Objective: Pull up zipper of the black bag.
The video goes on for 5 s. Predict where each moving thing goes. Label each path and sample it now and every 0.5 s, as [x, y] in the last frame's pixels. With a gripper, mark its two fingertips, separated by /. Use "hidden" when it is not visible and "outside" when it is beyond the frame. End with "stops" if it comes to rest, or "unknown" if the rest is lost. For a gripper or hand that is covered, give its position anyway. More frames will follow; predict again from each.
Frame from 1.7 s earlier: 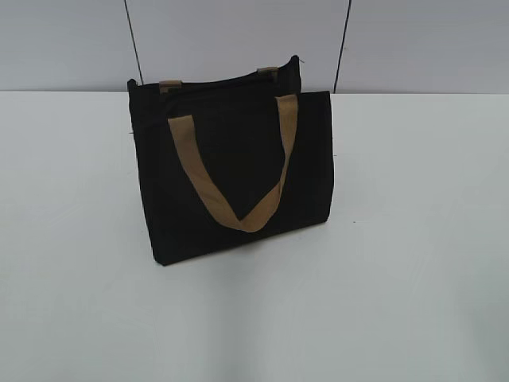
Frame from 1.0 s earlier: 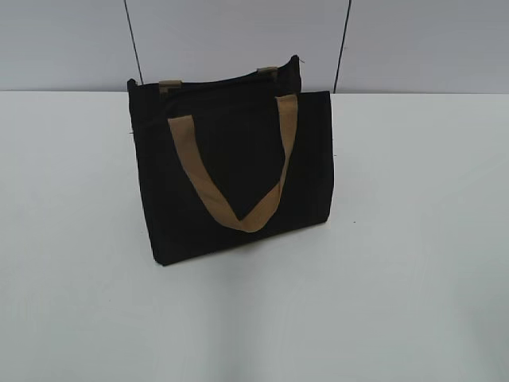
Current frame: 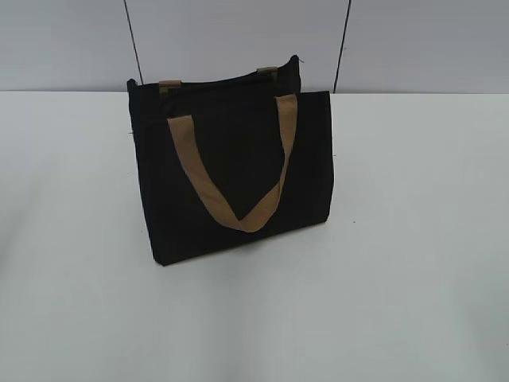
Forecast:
metal zipper pull with ring: hidden hidden hidden hidden hidden hidden hidden hidden hidden [100, 81] [120, 77]
robot's left gripper: outside outside/[9, 93] [73, 163]/[108, 169] [118, 191]/[145, 202] [144, 190]/[166, 200] [158, 187]/[176, 197] [174, 190]/[179, 193] [175, 191]/[181, 195] [165, 169]/[167, 170] [103, 93]/[104, 94] [78, 43]/[80, 44]

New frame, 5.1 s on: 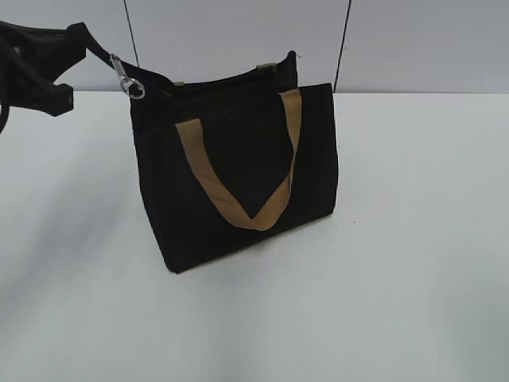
metal zipper pull with ring: [127, 79] [123, 80] [125, 81] [124, 80] [124, 79] [122, 77] [128, 70] [167, 68] [232, 64] [282, 58] [291, 65]
robot's left gripper: [78, 41]/[79, 42] [77, 44]/[79, 45] [78, 45]/[79, 46] [78, 45]/[80, 46] [78, 45]/[80, 46] [78, 45]/[80, 46] [76, 55]/[78, 56] [69, 84]/[71, 85] [67, 92]/[69, 93] [66, 94]/[68, 95] [54, 97]/[67, 102]
robot's right gripper: outside [478, 226]/outside [269, 140]/[290, 98] [142, 126]/[163, 97] [120, 118]/[139, 100] [115, 105]/[132, 94] [132, 99]/[132, 99] [179, 69]/[179, 69] [248, 68]/[248, 68] [302, 55]/[302, 55] [295, 62]/[308, 58]

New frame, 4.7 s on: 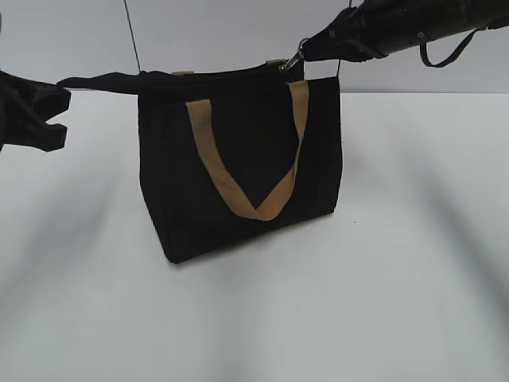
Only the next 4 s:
metal zipper pull with ring: [295, 56] [287, 71] [282, 83] stops
robot's left gripper: [65, 95]/[67, 96] [35, 115]/[71, 116] outside/[26, 145] outside outside stops
robot's right gripper: [303, 56]/[303, 56] [297, 60]/[319, 50] [308, 110]/[330, 96] [348, 127]/[372, 110] [470, 241]/[500, 203] outside outside stops

